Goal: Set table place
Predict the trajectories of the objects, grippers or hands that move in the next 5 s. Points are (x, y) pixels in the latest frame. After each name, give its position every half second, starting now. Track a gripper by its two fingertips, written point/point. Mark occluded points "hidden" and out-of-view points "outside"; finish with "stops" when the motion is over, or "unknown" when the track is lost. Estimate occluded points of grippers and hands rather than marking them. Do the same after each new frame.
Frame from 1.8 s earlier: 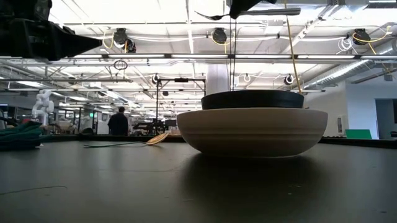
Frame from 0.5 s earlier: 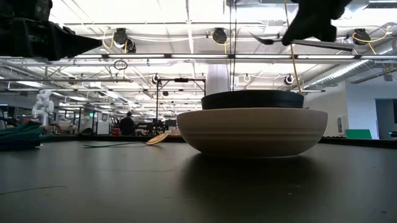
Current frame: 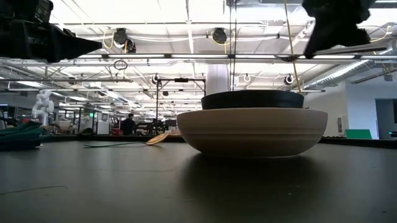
silver fork with white handle: (332, 53) (351, 77) (355, 98) (356, 111) (359, 123) (361, 135) (360, 145) (355, 149) stops
right gripper: (306, 57)/(309, 59) (335, 82)/(339, 84) (336, 102)/(341, 104) (331, 116)/(336, 116) (331, 126)/(336, 128) (336, 138)/(341, 139) (335, 147)/(341, 148) (326, 147)/(331, 149) stops

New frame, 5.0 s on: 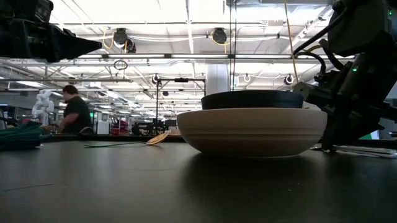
left gripper: (102, 45)/(101, 44) (102, 46)/(101, 45) (102, 47)/(101, 46) (102, 48)/(101, 46) (102, 48)/(101, 47) (102, 48)/(101, 47) (102, 49)/(101, 47) (102, 50)/(101, 49) (102, 50)/(102, 49) (104, 48)/(103, 47) (102, 58)/(102, 57)
right gripper: (324, 149)/(329, 151) (324, 149)/(329, 151) (320, 149)/(335, 152) (332, 148)/(339, 150) (325, 133)/(335, 136) (318, 118)/(331, 122) (294, 77)/(300, 79) (278, 42)/(279, 43) (277, 28)/(278, 30) (282, 22)/(283, 25) (279, 33)/(280, 35)

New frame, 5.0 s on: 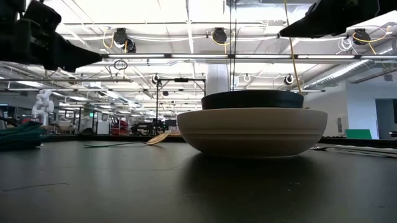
left gripper: (102, 58)/(102, 57) (111, 79)/(110, 77) (120, 97)/(120, 96) (131, 110)/(131, 108) (129, 114)/(129, 113) (127, 118)/(127, 117) (130, 125)/(130, 124) (133, 131)/(133, 130) (132, 133)/(134, 132) (127, 140)/(131, 139) (127, 145)/(131, 143)

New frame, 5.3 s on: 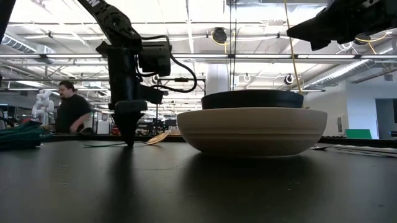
gold spoon with green handle: (133, 142) (133, 142) (136, 142) (138, 116) (155, 88) (170, 80) (183, 73) (199, 57) (216, 59) (227, 66) (223, 76)
left gripper: (130, 147)/(132, 144) (130, 147)/(132, 145) (130, 147)/(131, 145) (132, 120)/(133, 120) (149, 92)/(150, 91) (162, 85)/(163, 84) (174, 78)/(176, 77) (190, 63)/(192, 62) (205, 66)/(207, 65) (215, 73)/(217, 72) (210, 81)/(212, 80)
right gripper: (287, 32)/(287, 34) (287, 32)/(287, 34) (287, 31)/(287, 34) (287, 31)/(287, 33) (287, 30)/(287, 33) (287, 30)/(287, 33) (287, 32)/(287, 34) (287, 34)/(287, 37) (297, 42)/(298, 44) (303, 42)/(303, 45) (303, 42)/(304, 45)

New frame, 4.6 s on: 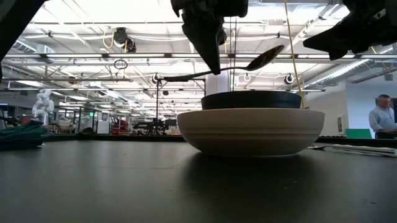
gold spoon with green handle: (228, 67) (221, 78) (216, 86) (217, 87) (222, 86) (227, 86) (229, 90) (227, 99) (226, 103) stops
left gripper: (216, 74)/(218, 73) (209, 83)/(211, 82) (203, 88)/(205, 87) (204, 89)/(206, 87) (210, 87)/(212, 86) (216, 85)/(219, 84) (219, 89)/(221, 87) (216, 99)/(218, 98) (216, 104)/(218, 103) stops

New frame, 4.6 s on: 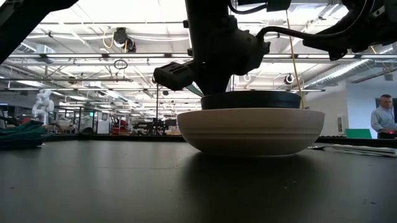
left gripper: (215, 105)/(218, 103) (213, 105)/(219, 103) (210, 106)/(221, 103) (210, 104)/(224, 100) (219, 92)/(231, 84) (219, 70)/(227, 67) (219, 64)/(222, 64) (205, 32)/(208, 31) (186, 9)/(189, 7) outside outside

